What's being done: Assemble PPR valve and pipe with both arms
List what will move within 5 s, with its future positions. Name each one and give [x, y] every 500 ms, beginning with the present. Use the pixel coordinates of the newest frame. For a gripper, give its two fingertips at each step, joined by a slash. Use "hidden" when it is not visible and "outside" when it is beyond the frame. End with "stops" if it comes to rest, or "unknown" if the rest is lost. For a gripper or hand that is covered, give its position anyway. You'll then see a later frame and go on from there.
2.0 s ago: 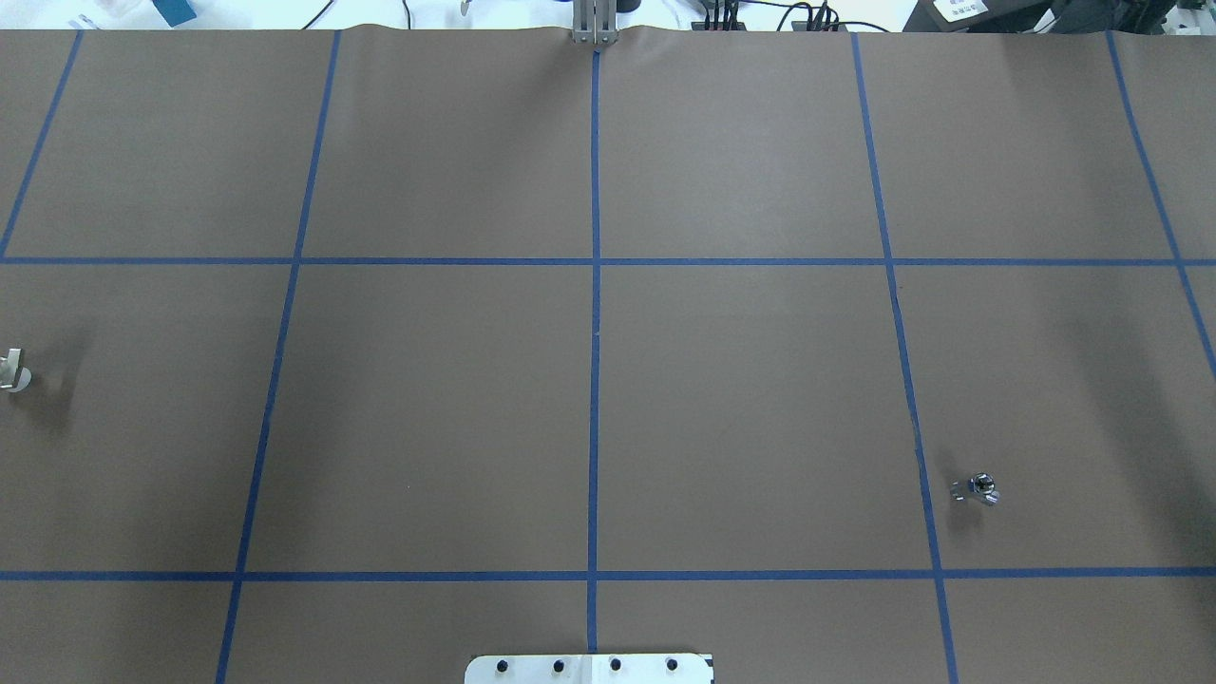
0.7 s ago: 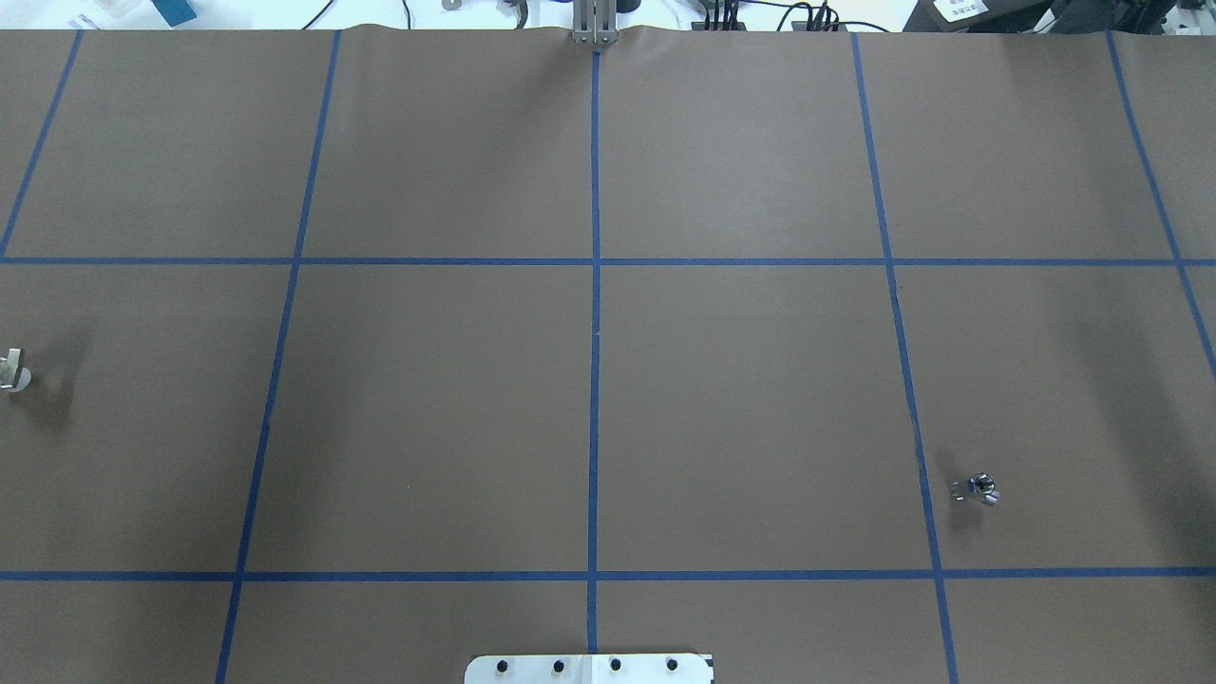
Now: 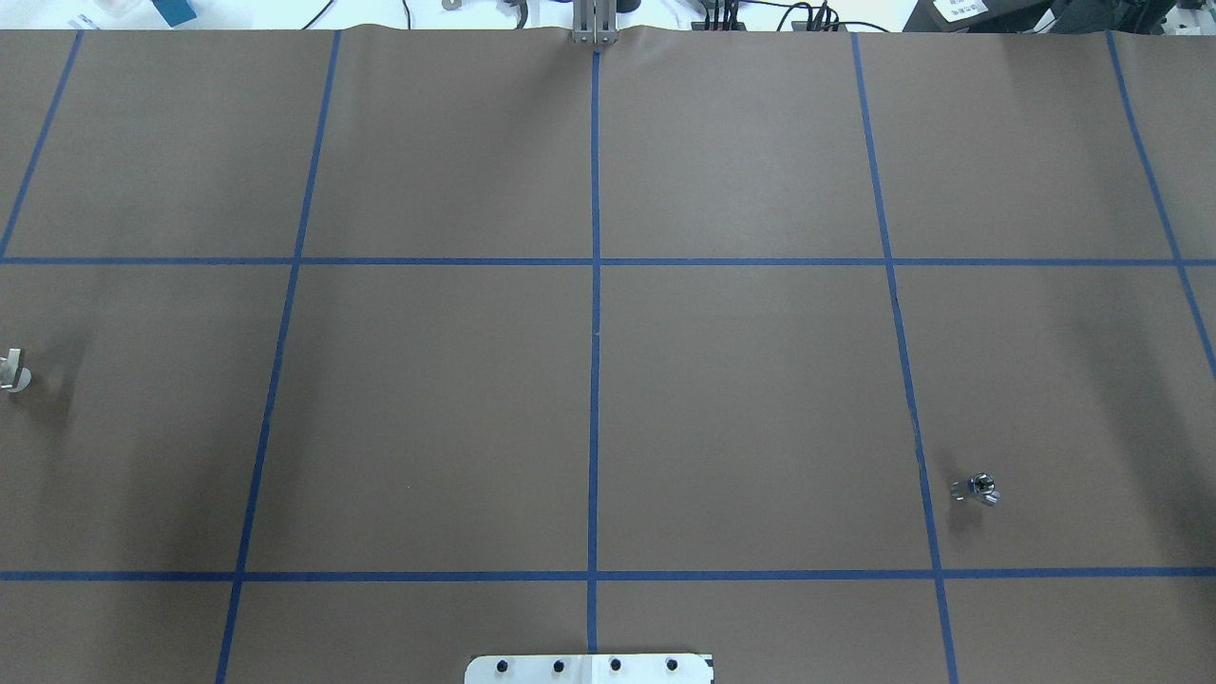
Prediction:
white PPR valve: [6, 371] [6, 371] [6, 371] [6, 371] [11, 367] [25, 363] [109, 340] [257, 313] [433, 316] [570, 306] [603, 311]
robot's left gripper: outside outside outside outside outside outside [19, 307]/[48, 305] [189, 280]/[219, 274] [409, 309]/[439, 300] [559, 302]/[584, 289] [589, 310]/[612, 295]

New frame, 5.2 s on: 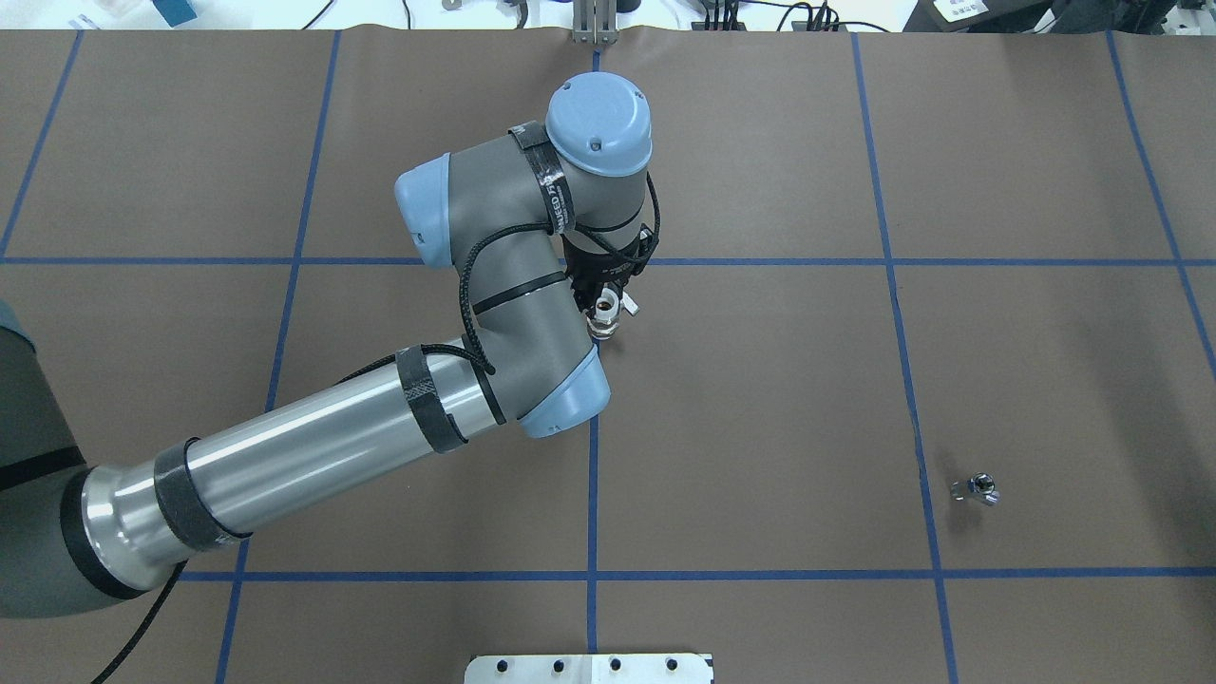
robot's left gripper: [589, 311]/[611, 296] [587, 310]/[609, 295] [585, 308]/[607, 293] [577, 311]/[603, 294] [563, 315]/[622, 276] [498, 334]/[566, 295] [351, 354]/[431, 334] [284, 348]/[366, 333] [268, 345]/[349, 338] stops
robot's right gripper: outside outside outside outside outside outside [1126, 350]/[1194, 356] [1040, 386]/[1109, 388] [969, 442]/[1037, 435] [955, 478]/[1014, 469] [955, 493]/[1011, 483]

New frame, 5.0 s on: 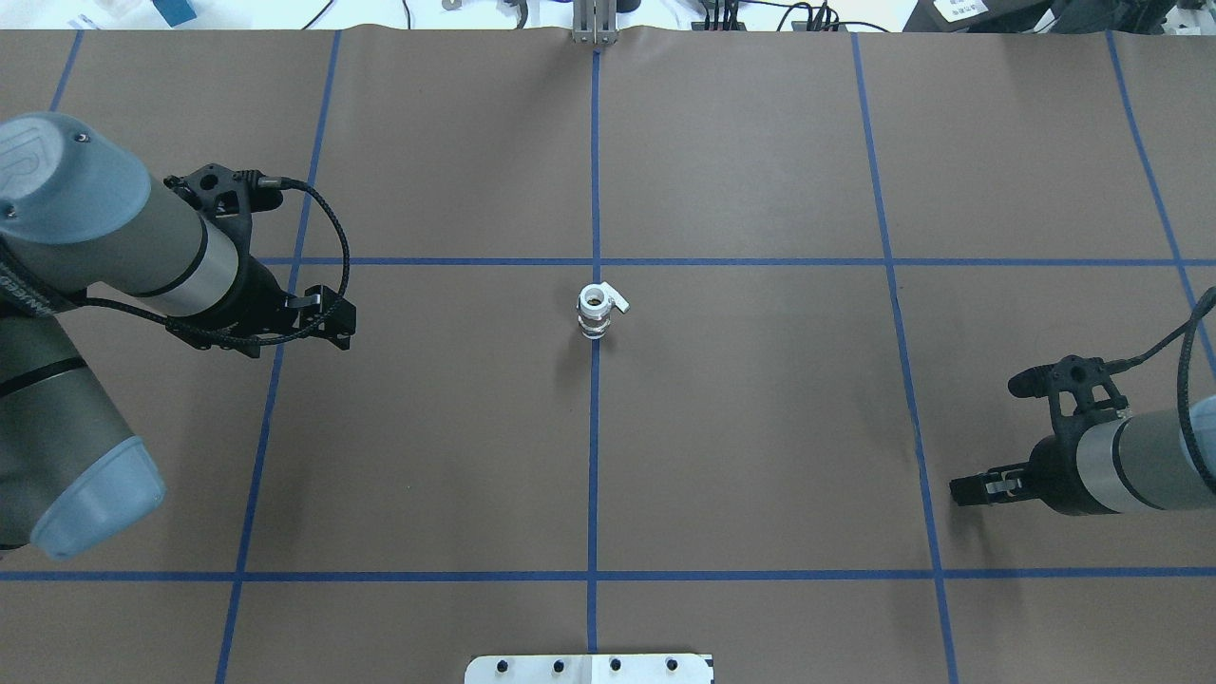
small chrome pipe fitting: [977, 490] [977, 490] [977, 490] [977, 490] [977, 490] [975, 490] [975, 484] [975, 475] [935, 441] [799, 371] [698, 331]
robot's left gripper: [262, 347]/[344, 340] [261, 347]/[343, 340] [260, 348]/[342, 341] [259, 348]/[341, 341] [259, 348]/[341, 341] [259, 348]/[341, 341] [257, 349]/[338, 342] [255, 350]/[337, 343] [241, 353]/[324, 346] [189, 344]/[273, 344] [129, 323]/[209, 337]
robot's right gripper: [955, 493]/[1011, 483] [955, 495]/[1005, 486] [957, 496]/[1001, 488] [958, 497]/[1000, 489] [959, 497]/[1001, 489] [960, 498]/[1001, 490] [969, 495]/[990, 491] [972, 484]/[993, 480] [931, 444]/[952, 442] [784, 371]/[807, 371] [646, 315]/[669, 318]

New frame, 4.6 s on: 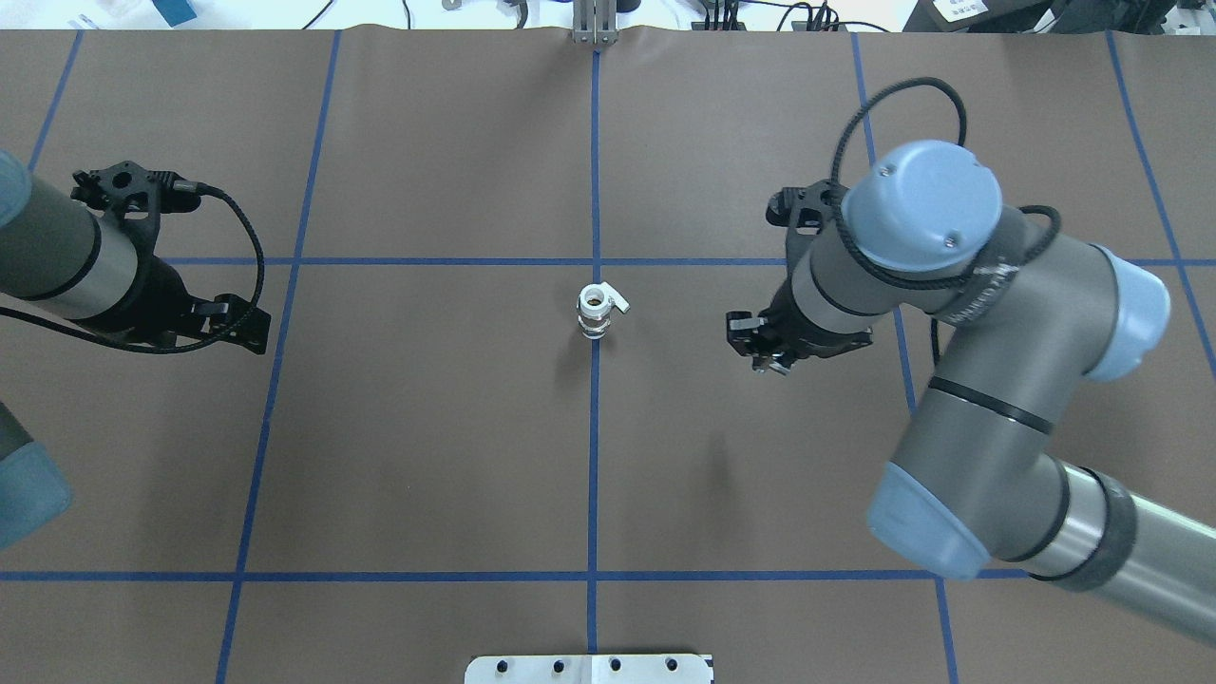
small chrome pipe fitting: [768, 359] [681, 324] [598, 290] [586, 282] [589, 284] stops
robot's left gripper: [176, 340]/[259, 343] [122, 322]/[201, 337] stops
robot's right gripper: [753, 358]/[776, 359] [629, 308]/[652, 311] [586, 289]/[609, 292] [568, 279]/[590, 283] [574, 281]/[597, 285] [582, 285]/[604, 288] stops

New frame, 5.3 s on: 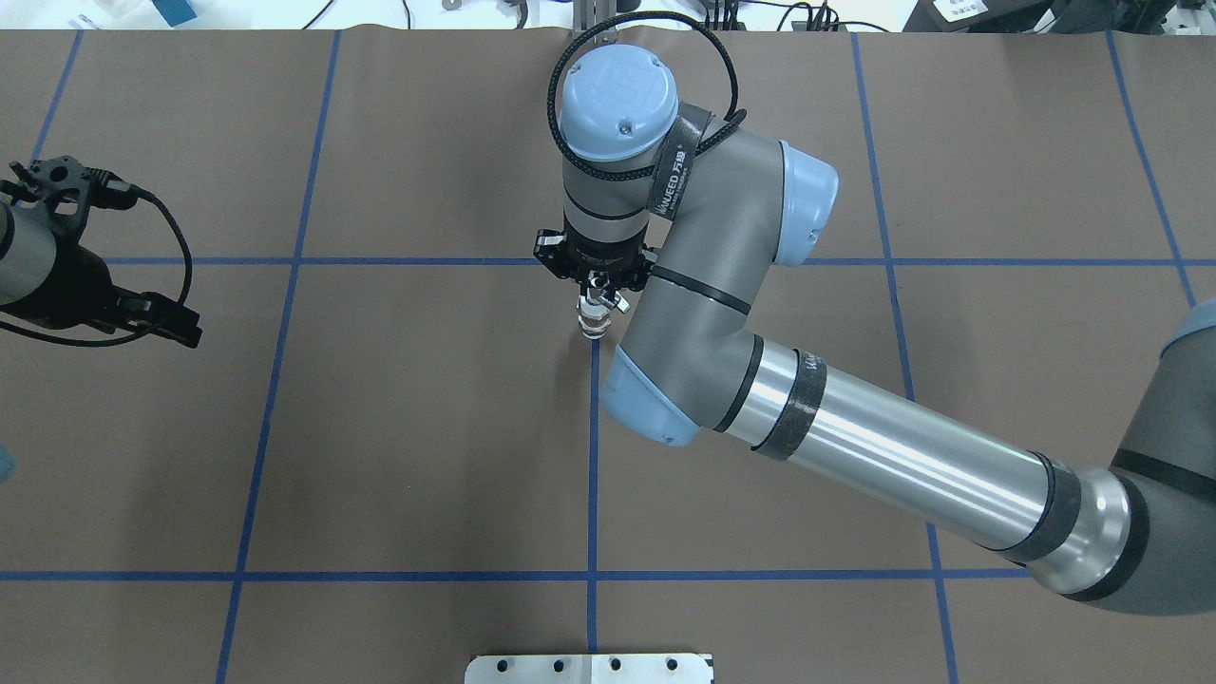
robot's left gripper: [118, 324]/[194, 338] [117, 323]/[194, 337] [116, 322]/[193, 336] [107, 318]/[185, 331] [33, 306]/[111, 322] outside outside outside outside outside outside
robot's right gripper: [587, 292]/[608, 296] [583, 293]/[615, 298] [574, 290]/[622, 298] [570, 287]/[648, 301] [708, 315]/[789, 327] [886, 327]/[963, 333] [1101, 337]/[1168, 337] [1211, 342]/outside outside outside outside

